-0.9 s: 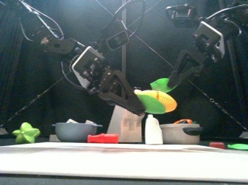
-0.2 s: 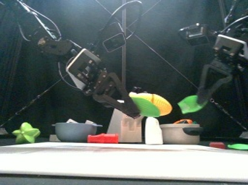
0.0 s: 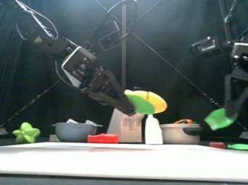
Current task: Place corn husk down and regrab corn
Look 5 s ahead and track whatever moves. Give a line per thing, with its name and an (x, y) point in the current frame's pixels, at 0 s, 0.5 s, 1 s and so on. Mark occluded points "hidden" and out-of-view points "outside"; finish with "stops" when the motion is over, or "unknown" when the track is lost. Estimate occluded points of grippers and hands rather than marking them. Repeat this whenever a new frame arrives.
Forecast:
toy corn cob with green husk: (146, 102) (146, 102) (146, 102) (147, 99) (147, 95) (148, 91) (148, 91) (147, 92) (145, 93) (146, 92) (147, 90)
green corn husk leaf: (220, 119) (243, 134) (242, 146) stops
robot's left gripper: (124, 101) (124, 101) (124, 101) (124, 101) (125, 94) (126, 92) (126, 92) (123, 95) (122, 94) (124, 92) (124, 92)
robot's right gripper: (234, 103) outside (246, 119) (220, 99) (189, 83) (178, 86) (175, 83) (170, 75) (165, 80) (156, 84) (156, 85)

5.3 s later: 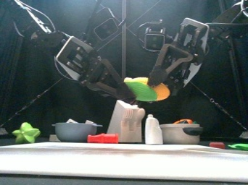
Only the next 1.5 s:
toy corn cob with green husk: (148, 89) (148, 91) (150, 89) (153, 83)
robot's left gripper: (125, 91) (125, 91) (121, 85) (113, 64)
robot's right gripper: (156, 84) (156, 84) (159, 87) (159, 70)

